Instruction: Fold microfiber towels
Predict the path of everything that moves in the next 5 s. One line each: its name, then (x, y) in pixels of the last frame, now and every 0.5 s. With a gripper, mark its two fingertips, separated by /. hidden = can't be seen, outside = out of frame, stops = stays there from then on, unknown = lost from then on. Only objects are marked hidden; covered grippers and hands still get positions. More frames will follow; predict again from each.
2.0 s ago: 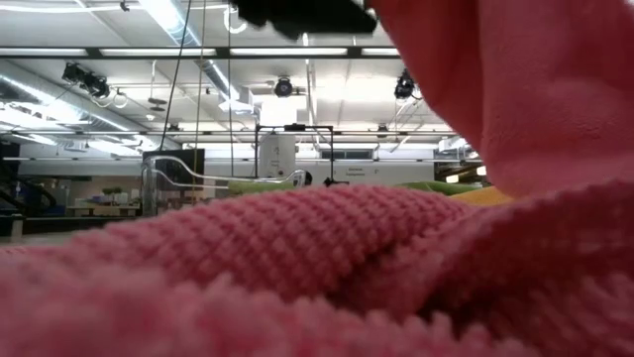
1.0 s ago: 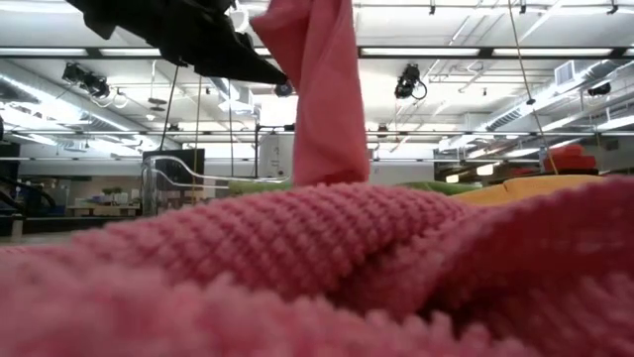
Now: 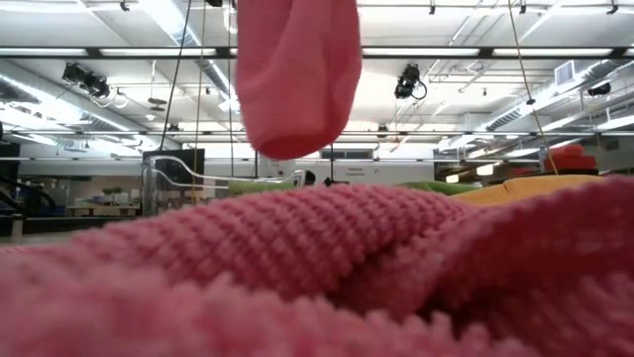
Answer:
pink microfiber towel: (298, 50) (327, 104) (302, 92) (277, 79) (258, 78) (263, 123) (268, 167) (266, 190) (263, 198) hidden hidden
robot's left gripper: outside (241, 3)/outside outside outside outside (213, 63)/(211, 62) (236, 123)/(234, 122) (237, 160)/(236, 161) (236, 175)/(231, 176) (239, 134)/(232, 132) (221, 118)/(208, 111)
robot's right gripper: outside outside outside outside outside (299, 44)/(300, 46) (300, 142)/(301, 142) (311, 158)/(312, 158) (321, 172)/(330, 174) (316, 145)/(320, 150) (317, 123)/(317, 130)

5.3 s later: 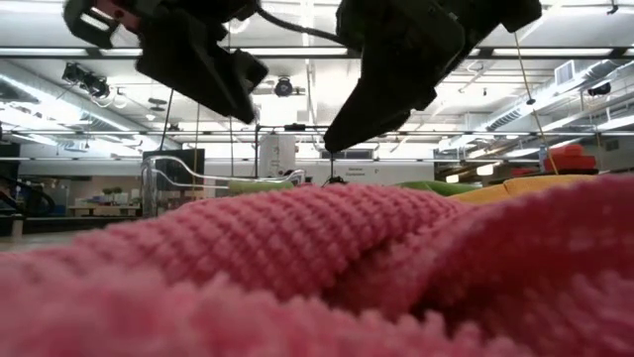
robot's left gripper: (255, 122)/(234, 115) (276, 187)/(245, 198) (261, 194)/(244, 202) (292, 163)/(278, 165) (311, 177)/(305, 182) (308, 170)/(305, 179) (304, 184)/(303, 187) (298, 184)/(297, 184) (295, 173)/(293, 176) (273, 146)/(261, 143) (247, 147)/(229, 140)
robot's right gripper: (326, 142)/(328, 149) (330, 140)/(335, 148) (320, 185)/(326, 188) (353, 255)/(355, 253) (377, 262)/(375, 265) (376, 264)/(375, 265) (374, 263)/(373, 265) (374, 263)/(374, 265) (374, 263)/(375, 265) (381, 252)/(380, 255) (346, 188)/(347, 188)

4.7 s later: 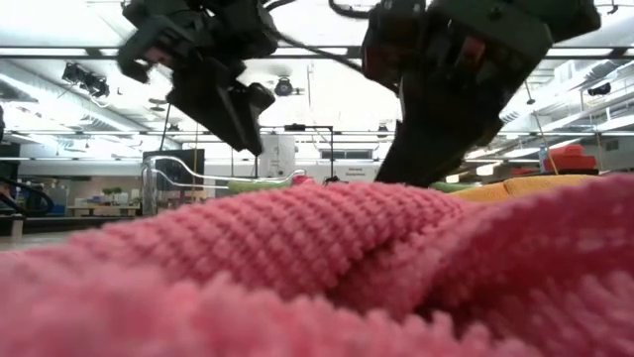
pink microfiber towel: (295, 203) (295, 203) (295, 203) (295, 203) (283, 203) (272, 203) (272, 203) (270, 202) (263, 200) hidden (285, 206)
robot's left gripper: (257, 153)/(240, 148) (247, 142)/(228, 134) (256, 133)/(239, 126) (256, 133)/(240, 126) (258, 130)/(243, 123) (254, 129)/(239, 122) (262, 146)/(249, 139) (258, 169)/(246, 168) (256, 173)/(246, 171) (250, 215)/(243, 219) (248, 216)/(243, 219)
robot's right gripper: (373, 204)/(374, 212) (344, 190)/(343, 184) (326, 207)/(326, 199) (328, 226)/(329, 221) (282, 191)/(284, 190) (272, 193)/(274, 192) (272, 192)/(274, 192) (275, 196)/(277, 196) (263, 185)/(265, 186) (271, 192)/(272, 192) (283, 177)/(287, 169)

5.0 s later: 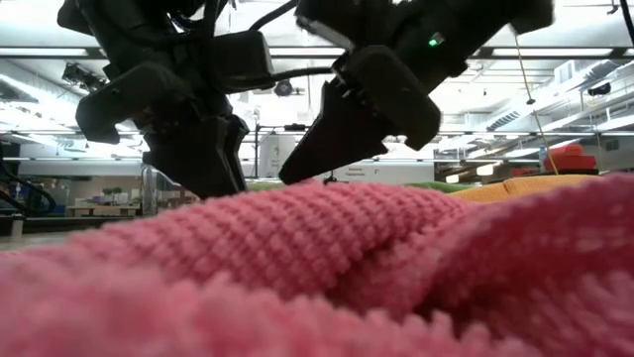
robot's left gripper: (248, 216)/(243, 219) (258, 210)/(254, 214) (262, 208)/(259, 211) (262, 208)/(259, 210) (259, 201)/(254, 204) (244, 171)/(238, 172) (240, 170)/(235, 171) (228, 181)/(223, 182) (220, 188)/(215, 189) stops
robot's right gripper: (283, 177)/(287, 169) (301, 229)/(303, 194) (299, 206)/(305, 174) (298, 199)/(303, 180) (300, 197)/(301, 191) (328, 165)/(326, 160) (330, 175)/(328, 171) (308, 175)/(316, 160) (299, 207)/(310, 179) (341, 229)/(344, 201) (354, 251)/(353, 244)

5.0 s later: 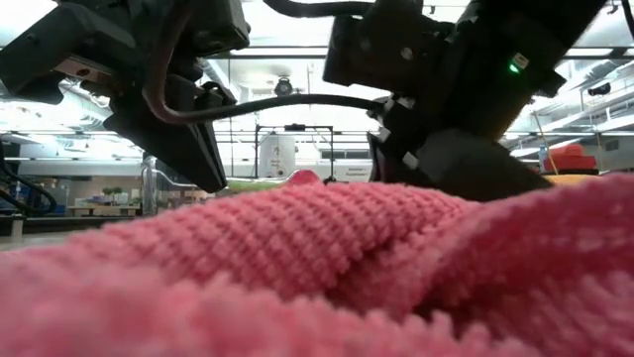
pink microfiber towel: (294, 201) (294, 201) (294, 201) (294, 200) (294, 200) (294, 200) (294, 200) (294, 200) (294, 200) (296, 200) (338, 149)
robot's left gripper: (221, 188)/(216, 189) (209, 194)/(202, 194) (193, 201)/(182, 203) (191, 200)/(175, 204) (194, 199)/(179, 203) (194, 199)/(180, 202) (193, 200)/(181, 202) (192, 200)/(181, 202) (193, 200)/(181, 202) (154, 217)/(140, 220) (139, 167)/(128, 167)
robot's right gripper: (354, 251)/(353, 244) (348, 268)/(346, 263) (369, 272)/(361, 256) (364, 237)/(354, 225) (403, 231)/(379, 217) (422, 244)/(371, 202) (410, 258)/(366, 219) (407, 271)/(370, 241) (384, 259)/(375, 252) (391, 204)/(382, 199) (428, 75)/(415, 79)

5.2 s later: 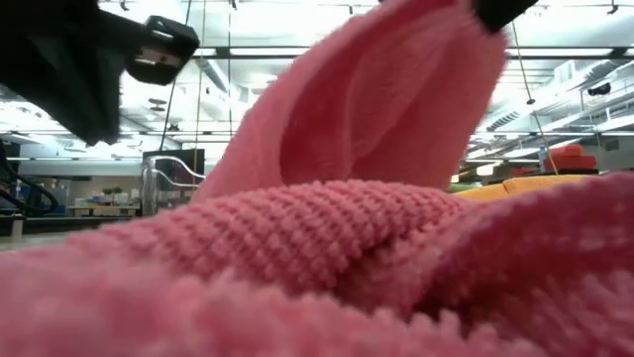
pink microfiber towel: (355, 129) (329, 171) (291, 184) (291, 187) (291, 188) (291, 190) (290, 191) (288, 192) stops
robot's left gripper: (115, 142)/(99, 142) (137, 136)/(123, 136) (154, 140)/(144, 140) (166, 126)/(155, 125) (186, 108)/(177, 106) (230, 46)/(222, 42) (280, 107)/(278, 107) (241, 108)/(240, 108) (263, 128)/(237, 102) (259, 166)/(239, 147) (251, 180)/(250, 179)
robot's right gripper: (488, 21)/(468, 32) (401, 135)/(394, 138) (387, 213)/(384, 214) (388, 223)/(386, 223) (391, 224)/(386, 224) (390, 227)/(385, 226) (388, 225)/(384, 224) (384, 223)/(381, 223) (378, 221)/(375, 220) stops

